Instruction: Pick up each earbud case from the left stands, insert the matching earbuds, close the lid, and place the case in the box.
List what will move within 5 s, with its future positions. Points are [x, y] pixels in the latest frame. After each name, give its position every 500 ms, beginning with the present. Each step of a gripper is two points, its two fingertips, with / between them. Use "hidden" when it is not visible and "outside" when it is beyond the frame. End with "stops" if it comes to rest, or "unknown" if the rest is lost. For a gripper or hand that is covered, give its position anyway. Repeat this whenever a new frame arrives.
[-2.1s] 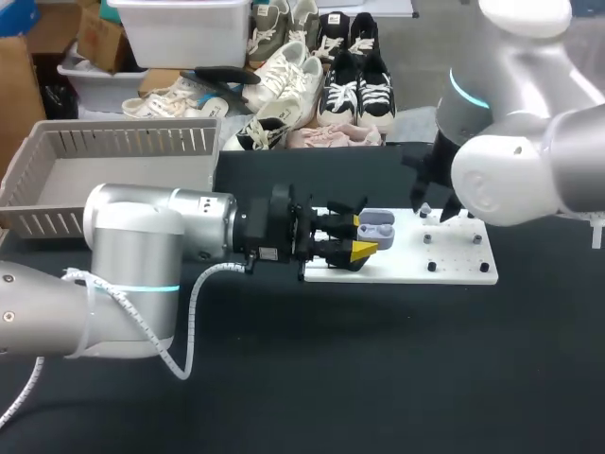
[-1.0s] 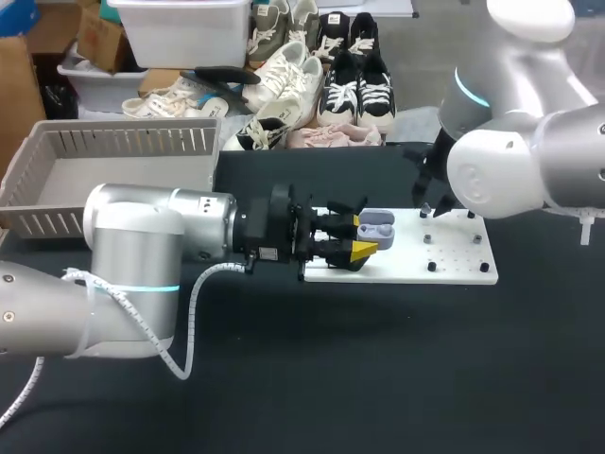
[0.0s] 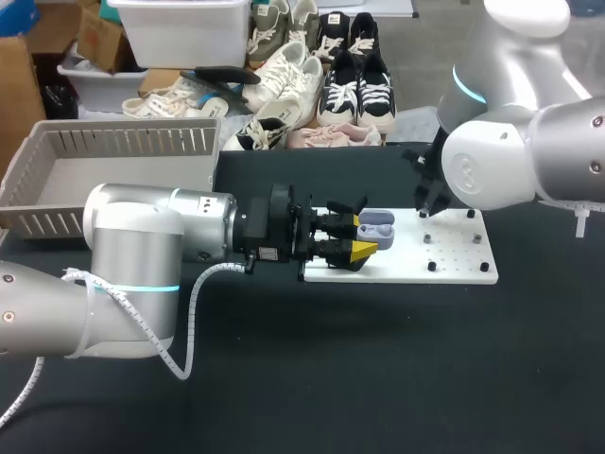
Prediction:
lavender earbud: [425, 209] [429, 204] [432, 199] [447, 191] [449, 188] [448, 186] [441, 182] [423, 185] [397, 199] [371, 217] [367, 216]
robot's right gripper: [423, 209]/[431, 212] [423, 204]/[431, 208] [431, 197]/[439, 200] [448, 188]/[457, 190] [445, 187]/[455, 189] [446, 186]/[456, 187] [443, 178]/[453, 177] [419, 181]/[429, 179] [387, 201]/[398, 199] [364, 216]/[375, 215] [363, 216]/[373, 215]

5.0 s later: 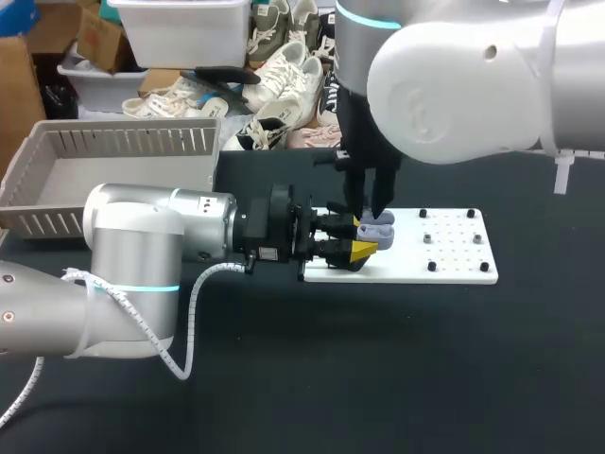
lavender earbud: [367, 216] [361, 212] [367, 215] [369, 218] [369, 221] [370, 224] [370, 228] stops
robot's right gripper: [363, 216]/[373, 215] [356, 211]/[367, 210] [365, 215]/[375, 214] [363, 219]/[373, 217] [363, 222]/[373, 220] [365, 223]/[374, 221] [366, 227]/[376, 225] [365, 229]/[374, 227] [358, 229]/[379, 224] [372, 196]/[408, 193] [387, 197]/[443, 199]

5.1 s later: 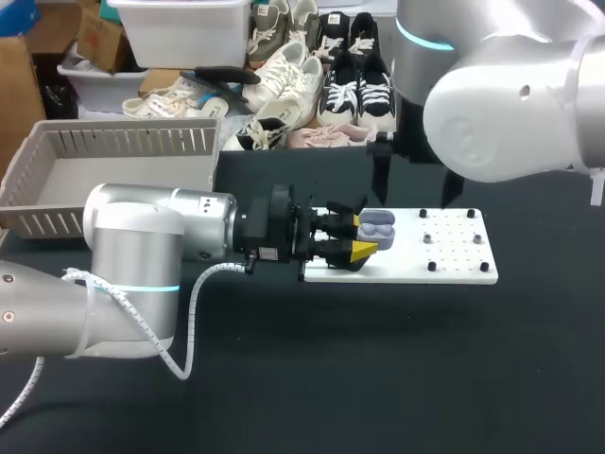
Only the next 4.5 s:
lavender earbud case: [376, 230] [376, 232] [376, 235] [374, 229] [346, 205] [279, 177] [213, 149] [176, 159] [158, 194] [154, 201]
robot's left gripper: [376, 231]/[375, 245] [376, 231]/[375, 246] [376, 231]/[375, 245] [374, 226]/[374, 240] [342, 202]/[345, 216] [273, 162]/[280, 174] [205, 132]/[214, 142] [146, 155]/[155, 162] [137, 146]/[161, 165] [192, 122]/[222, 155]
robot's right gripper: [388, 201]/[442, 204] [382, 213]/[436, 214] [387, 192]/[450, 195] [418, 196]/[481, 193] stops

